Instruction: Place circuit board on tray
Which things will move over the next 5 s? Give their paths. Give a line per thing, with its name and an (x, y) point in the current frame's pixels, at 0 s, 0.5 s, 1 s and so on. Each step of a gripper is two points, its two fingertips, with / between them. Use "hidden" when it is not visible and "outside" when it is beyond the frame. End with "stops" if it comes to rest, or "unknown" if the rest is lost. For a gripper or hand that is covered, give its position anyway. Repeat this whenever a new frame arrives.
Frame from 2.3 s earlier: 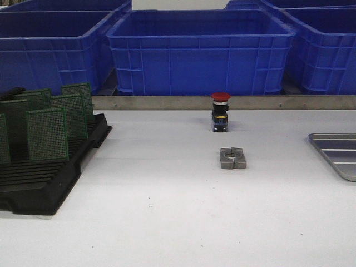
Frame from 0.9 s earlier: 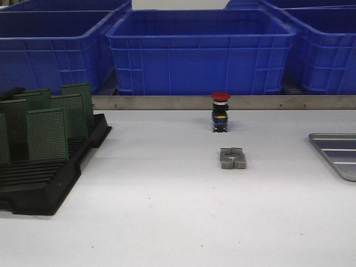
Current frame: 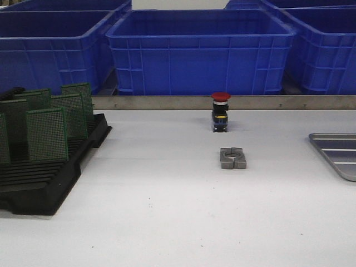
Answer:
green perforated circuit board: (47, 135) (47, 135) (47, 135) (47, 135) (47, 135) (46, 135) (52, 127) (96, 82) (140, 37) (191, 30) (203, 30)
left gripper: outside outside (19, 66)/(28, 50) (27, 90)/(38, 71) (34, 123)/(47, 102) (39, 131)/(45, 118) (49, 118)/(50, 115) (92, 72)/(92, 69) (135, 26)/(134, 24) (185, 16)/(183, 14) (197, 15)/(195, 13)

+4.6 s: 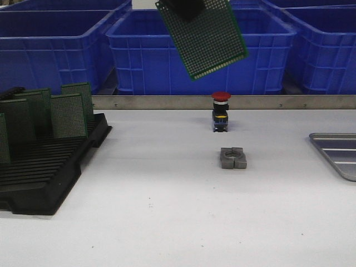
green perforated circuit board: (201, 31) (203, 29) (203, 29) (203, 29) (203, 29) (203, 29) (203, 29) (203, 30) (203, 31) (224, 37) (352, 11)
right gripper: outside outside outside outside outside outside (222, 55)/(226, 46) (214, 53)/(217, 47) (207, 51)/(209, 48) (231, 57)/(233, 55) outside

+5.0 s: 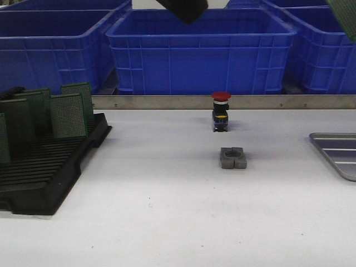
green perforated circuit board: (352, 11) (353, 69) (354, 127) (354, 131) (355, 136) (353, 141) (348, 150) (344, 156) stops
left gripper: (199, 16)/(194, 18) (199, 16)/(194, 18) (199, 16)/(194, 18) (199, 16)/(194, 18) (199, 16)/(194, 18) (196, 18)/(193, 17) (190, 24)/(192, 15) (161, 38)/(171, 18) (77, 48)/(89, 18) (51, 85)/(57, 60) (62, 108)/(68, 83)

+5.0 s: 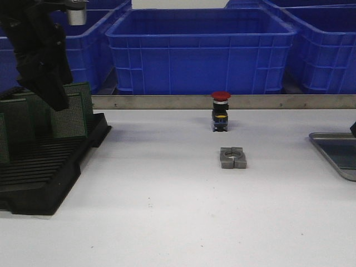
green perforated circuit board: (68, 116) (67, 117) (65, 118) (68, 103) (93, 62) (178, 31) (209, 48) (210, 48) (214, 46) stops
left gripper: (62, 108)/(68, 83) (63, 111)/(66, 95) (63, 114)/(65, 107) (68, 99)/(68, 95) (93, 57)/(93, 55) (176, 22)/(175, 19) (209, 42)/(207, 40) (210, 42)/(208, 40) (214, 41)/(212, 38) stops
right gripper: (355, 151)/(353, 132) (355, 151)/(352, 132) (355, 151)/(352, 132) (355, 151)/(352, 132) (355, 151)/(352, 132) (355, 149)/(352, 131) (354, 100)/(338, 75) (307, 53)/(299, 39) (268, 37)/(264, 28) (251, 44)/(244, 37) (235, 49)/(229, 43)

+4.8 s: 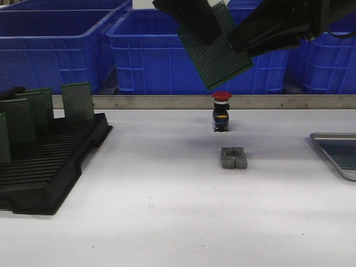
green perforated circuit board: (215, 46) (216, 45) (217, 45) (229, 54) (293, 73) (354, 96) (353, 131) (351, 144) (345, 157) stops
left gripper: (215, 40)/(213, 38) (216, 39)/(215, 37) (220, 39)/(209, 38) (225, 39)/(206, 40) (226, 39)/(206, 40) (226, 38)/(205, 40) (226, 38)/(205, 40) (226, 38)/(205, 40) (226, 38)/(205, 40) (227, 38)/(206, 40) outside
right gripper: (240, 49)/(231, 42) (227, 49)/(226, 45) (222, 49)/(223, 46) (232, 57)/(233, 54) outside outside outside outside (355, 146)/(350, 129) (355, 113)/(345, 100) (353, 70)/(338, 63)

